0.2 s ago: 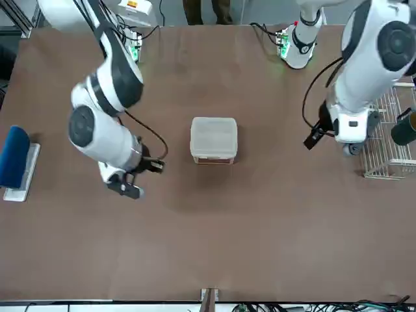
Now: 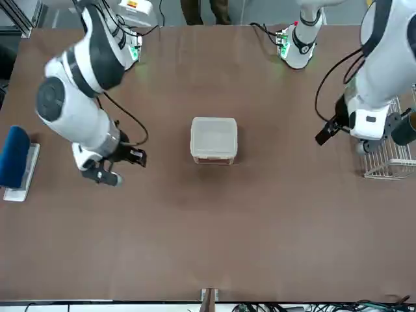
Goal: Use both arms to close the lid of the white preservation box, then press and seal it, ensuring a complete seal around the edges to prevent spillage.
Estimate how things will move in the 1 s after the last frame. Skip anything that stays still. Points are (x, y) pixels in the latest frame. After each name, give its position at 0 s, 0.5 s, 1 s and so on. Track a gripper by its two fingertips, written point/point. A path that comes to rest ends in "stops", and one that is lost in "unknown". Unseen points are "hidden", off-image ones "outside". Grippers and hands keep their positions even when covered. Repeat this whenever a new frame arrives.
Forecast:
left gripper: (119, 183)/(115, 181) (26, 147)/(21, 146) outside
right gripper: (359, 151)/(363, 151) (406, 115)/(409, 117) (393, 113)/(396, 116)

